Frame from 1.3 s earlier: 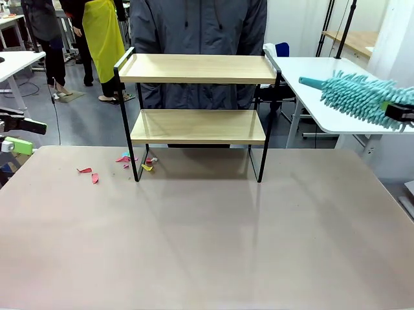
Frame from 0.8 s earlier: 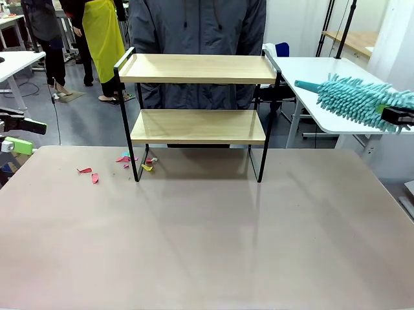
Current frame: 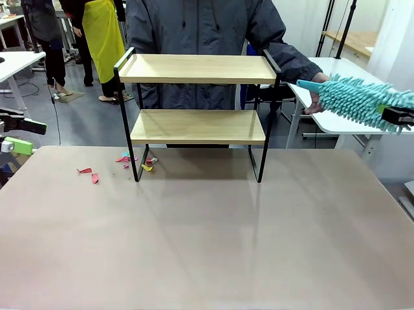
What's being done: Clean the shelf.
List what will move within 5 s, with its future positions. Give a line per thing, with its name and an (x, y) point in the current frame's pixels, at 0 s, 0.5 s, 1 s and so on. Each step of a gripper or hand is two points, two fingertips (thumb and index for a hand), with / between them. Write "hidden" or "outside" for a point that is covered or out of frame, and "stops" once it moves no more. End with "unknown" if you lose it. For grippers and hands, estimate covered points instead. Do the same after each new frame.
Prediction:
teal microfiber duster: (360, 102) (360, 102) (360, 102) (361, 102) (361, 102) (362, 101) (353, 86) (330, 48) (307, 10) hidden hidden
human hand: (333, 83)/(322, 108) (332, 82)/(320, 100) (331, 81)/(318, 94) (331, 80)/(318, 93) (333, 79)/(320, 93) (335, 79)/(322, 94) (331, 67)/(319, 80) (318, 37)/(309, 45) (305, 7)/(300, 11) outside outside
robot's right gripper: (383, 108)/(378, 108) (383, 108)/(378, 108) (395, 108)/(374, 109) (395, 109)/(374, 107) outside outside outside stops

